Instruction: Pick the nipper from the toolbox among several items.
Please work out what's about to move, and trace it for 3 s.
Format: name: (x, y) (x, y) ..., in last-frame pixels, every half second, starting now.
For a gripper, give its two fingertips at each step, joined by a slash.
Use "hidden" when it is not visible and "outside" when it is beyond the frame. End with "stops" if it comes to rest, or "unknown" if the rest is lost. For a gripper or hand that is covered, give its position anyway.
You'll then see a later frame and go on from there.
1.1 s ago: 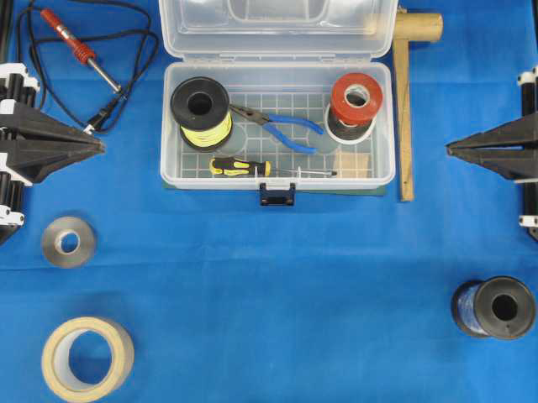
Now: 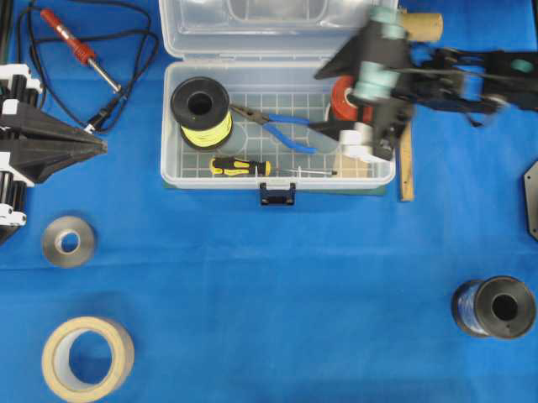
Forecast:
blue-handled nipper pliers: (278, 127) (278, 127) (278, 127) (277, 124) (282, 82) (279, 217) (276, 259)
robot's right gripper: (310, 129)/(322, 73) (282, 133)/(296, 85) (280, 130)/(288, 98) (284, 124)/(287, 113) (295, 81)/(298, 67) (292, 212)/(291, 195) (283, 263)/(284, 250)

